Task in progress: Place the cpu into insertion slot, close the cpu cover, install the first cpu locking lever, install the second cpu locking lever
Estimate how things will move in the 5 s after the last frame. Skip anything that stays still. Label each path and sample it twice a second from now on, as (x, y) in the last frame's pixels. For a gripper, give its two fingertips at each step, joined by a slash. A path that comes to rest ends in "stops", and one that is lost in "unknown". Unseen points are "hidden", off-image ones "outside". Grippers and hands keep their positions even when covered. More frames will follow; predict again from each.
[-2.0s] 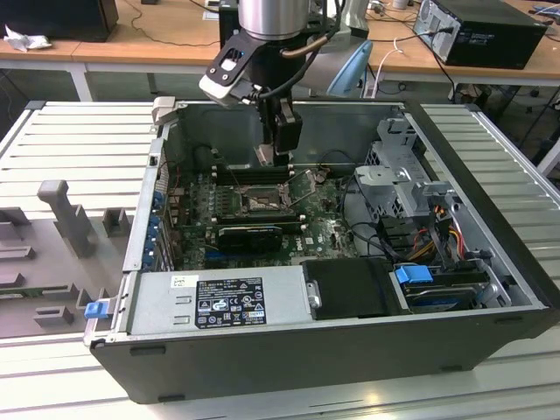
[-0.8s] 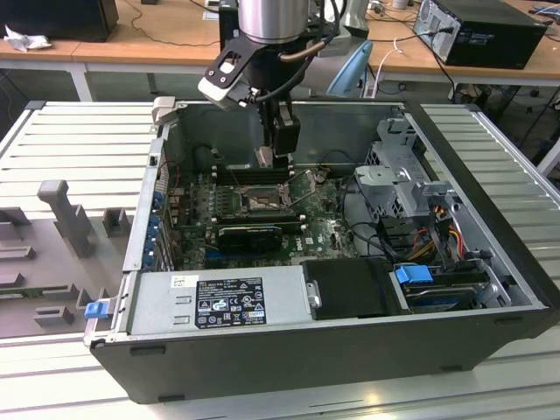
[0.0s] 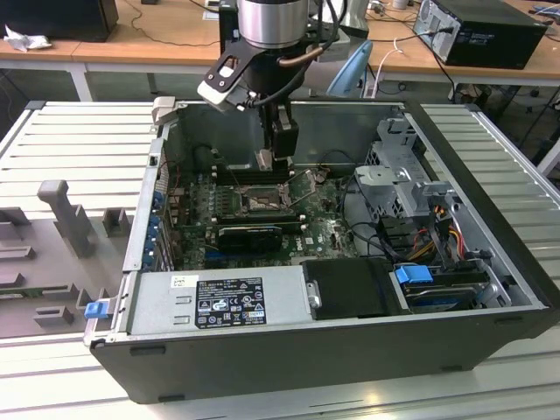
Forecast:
square silver CPU: (270, 159) (270, 163) (270, 168) (270, 170) (270, 172) (270, 173) (270, 174) (270, 175) (270, 177) stops
gripper: (278, 180)/(271, 161) (277, 184)/(272, 165) (276, 190)/(272, 170) (276, 192)/(272, 172) (276, 193)/(272, 174) (276, 194)/(272, 175) (276, 195)/(272, 175) (276, 196)/(272, 176) (276, 197)/(272, 177) (275, 200)/(271, 181) (275, 201)/(271, 182)

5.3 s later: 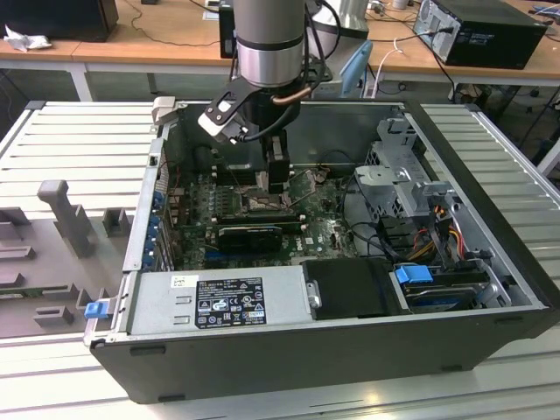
square silver CPU: (270, 181) (270, 184) (270, 187) (269, 190) (267, 192) (265, 194) (264, 196) stops
gripper: (275, 202)/(271, 183) (275, 205)/(271, 185) (274, 208)/(270, 189) (272, 210)/(269, 191) (268, 211)/(265, 193) (265, 214)/(262, 196) stops

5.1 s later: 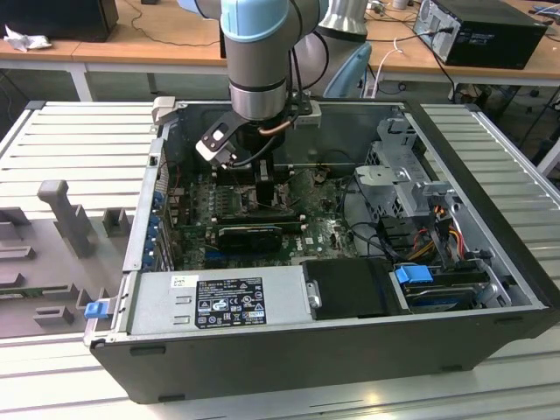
gripper: (264, 217)/(261, 196) (263, 212)/(262, 199) (263, 204)/(263, 203) (263, 201)/(263, 201) (263, 199)/(263, 199) (270, 199)/(269, 199) (274, 199)/(274, 198) (275, 189)/(274, 189) (276, 186)/(276, 186) (281, 185)/(281, 184) (286, 182)/(286, 182)

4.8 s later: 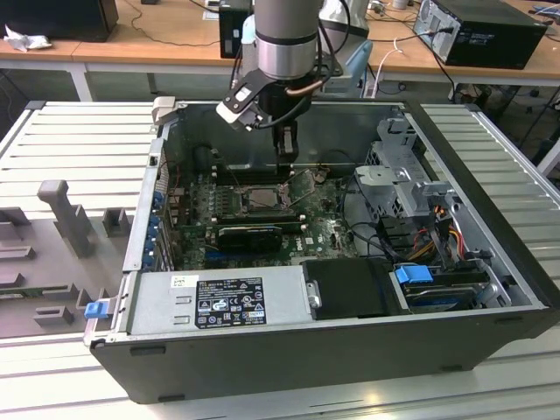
gripper: (283, 182)/(283, 182) (293, 182)/(293, 181) (302, 181)/(302, 181) (314, 181)/(314, 180) (324, 181)/(324, 180) (324, 183)/(324, 183) (327, 185)/(327, 185) (325, 187)/(325, 186) (322, 188)/(322, 188) (318, 189)/(318, 188) (315, 189)/(315, 188)

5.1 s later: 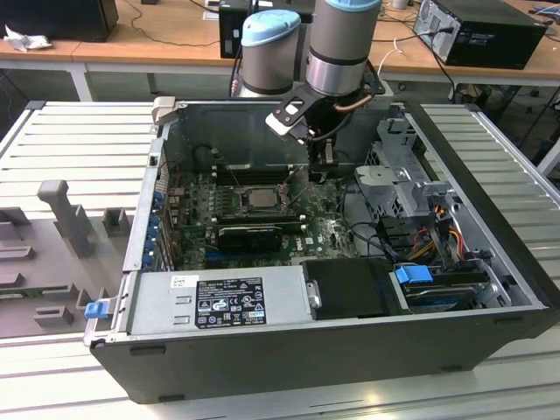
metal CPU cover frame: (296, 186) (293, 184) (290, 183) (289, 183) (287, 183) (284, 183) (274, 190) (264, 198) stops
gripper: (314, 189)/(314, 188) (310, 189)/(310, 189) (307, 189)/(307, 189) (305, 189)/(305, 189) (303, 189)/(303, 189) (296, 189)/(296, 189) (289, 190)/(289, 190) (283, 193)/(283, 193) (277, 196)/(277, 196) (271, 197)/(271, 196) (267, 197)/(267, 197)

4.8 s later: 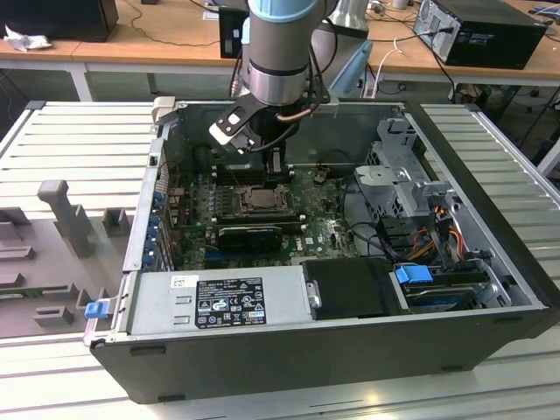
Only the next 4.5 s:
gripper: (268, 197)/(268, 197) (265, 197)/(265, 197) (262, 197)/(262, 196) (262, 195)/(262, 195) (262, 192)/(262, 192) (263, 186)/(263, 186) (263, 178)/(263, 178) stops

